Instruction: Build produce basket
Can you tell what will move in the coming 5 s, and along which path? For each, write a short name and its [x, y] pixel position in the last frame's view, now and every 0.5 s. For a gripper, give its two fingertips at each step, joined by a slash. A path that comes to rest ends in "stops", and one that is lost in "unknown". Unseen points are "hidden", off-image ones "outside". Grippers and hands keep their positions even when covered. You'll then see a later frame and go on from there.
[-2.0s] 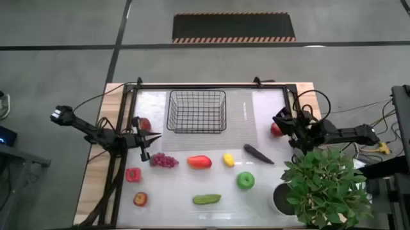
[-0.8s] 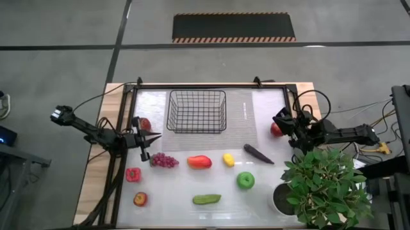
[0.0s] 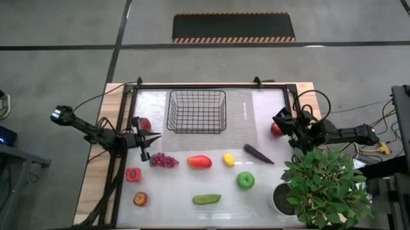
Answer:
robot's left gripper: [163, 137]/[164, 138] [163, 137]/[164, 138] [163, 137]/[164, 138] [163, 137]/[164, 138] [150, 150]/[149, 151] [145, 149]/[145, 150] [163, 137]/[163, 138] [189, 148]/[189, 149] [199, 153]/[199, 158] [199, 154]/[200, 168] [200, 153]/[201, 167]
robot's right gripper: [267, 121]/[267, 121] [267, 121]/[267, 121] [267, 121]/[267, 121] [267, 121]/[267, 121] [267, 116]/[267, 116] [257, 119]/[257, 119] stops

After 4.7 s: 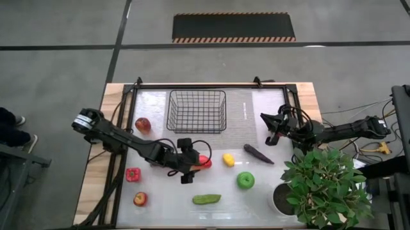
red-orange mango: [199, 162] [199, 162] [199, 161] [200, 157] [201, 150] [198, 130] [196, 111] [195, 108] [193, 110] [195, 111] [197, 111]
robot's left gripper: [199, 154]/[200, 169] [202, 155]/[202, 168] [201, 155]/[202, 168] [202, 155]/[203, 166] [205, 139]/[203, 150] [200, 104]/[199, 115] [196, 101]/[197, 111] [194, 103]/[196, 112] [193, 103]/[196, 113] [192, 102]/[196, 114] [197, 101]/[199, 115]

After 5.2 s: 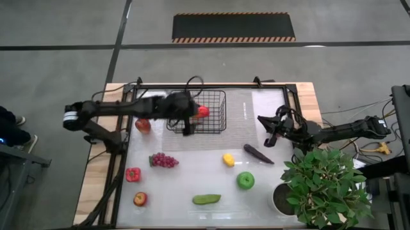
robot's left gripper: [201, 109]/[203, 124] [199, 122]/[198, 139] [196, 115]/[198, 132] [194, 112]/[197, 128] [194, 113]/[196, 129] [190, 116]/[192, 132] [182, 120]/[183, 137] [175, 117]/[177, 134] stops
robot's right gripper: [254, 120]/[254, 120] [250, 130]/[250, 128] [237, 138]/[237, 136] [233, 152]/[233, 150] [235, 158]/[236, 157] [239, 166]/[242, 162] [230, 164]/[238, 156] [224, 165]/[232, 157] [225, 165]/[232, 159] [226, 164]/[230, 159] [218, 164]/[220, 159]

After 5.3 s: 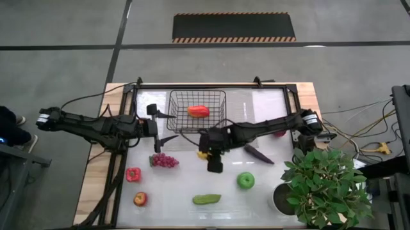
yellow lemon: [203, 154] [199, 125] hidden hidden hidden hidden [215, 112] stops
robot's left gripper: [177, 118]/[179, 135] [177, 118]/[179, 135] [177, 118]/[179, 134] [177, 118]/[179, 134] [177, 118]/[179, 134] [177, 118]/[179, 135] [181, 120]/[183, 136] [184, 120]/[186, 136] [186, 125]/[188, 140] [185, 131]/[188, 146] [156, 111]/[167, 119]
robot's right gripper: [205, 156]/[205, 150] [201, 120]/[202, 114] [207, 105]/[209, 100] [211, 105]/[213, 99] [211, 106]/[213, 98] [209, 110]/[211, 100] [207, 131]/[208, 121] [212, 143]/[212, 134] [218, 142]/[218, 132] [220, 143]/[220, 134] [221, 144]/[221, 134]

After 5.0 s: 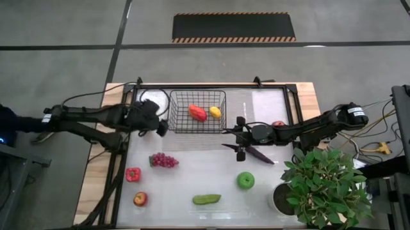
robot's left gripper: [156, 111]/[167, 119] [141, 114]/[154, 120] [138, 120]/[151, 126] [136, 122]/[148, 127] [137, 121]/[149, 126] [138, 121]/[148, 125] [142, 123]/[150, 126] [144, 123]/[148, 125] [145, 124]/[148, 126] [147, 126]/[148, 126] [150, 127]/[150, 127]

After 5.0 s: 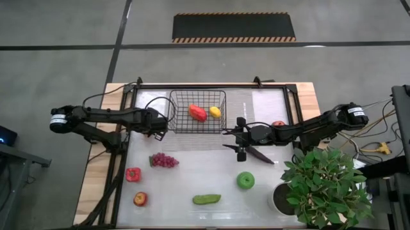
dark red apple: [146, 128] [147, 128] [148, 129] [148, 129] [147, 129] [147, 129] [147, 127] [152, 119] [172, 111] [184, 109] [186, 111]
robot's left gripper: [149, 127]/[149, 127] [149, 118]/[149, 118] [145, 120]/[147, 121] [138, 126]/[152, 130] [139, 122]/[154, 126] [138, 123]/[152, 126] [142, 124]/[153, 128] [148, 107]/[158, 113] [181, 100]/[188, 109] stops

